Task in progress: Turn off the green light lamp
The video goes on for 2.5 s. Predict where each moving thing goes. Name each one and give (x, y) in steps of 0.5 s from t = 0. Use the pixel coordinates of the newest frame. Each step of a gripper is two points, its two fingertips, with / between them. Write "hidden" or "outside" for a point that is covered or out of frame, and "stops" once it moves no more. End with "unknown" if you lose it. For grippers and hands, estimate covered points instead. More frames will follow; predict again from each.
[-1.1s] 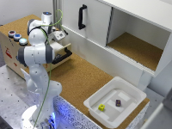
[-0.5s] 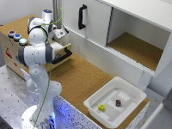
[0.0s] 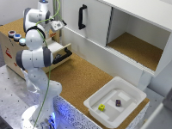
gripper: (48, 34)/(41, 38) (44, 30)/(36, 35) (40, 30)/(32, 34) (30, 27)/(22, 32) (26, 28)/(18, 33) (24, 30)/(19, 34)

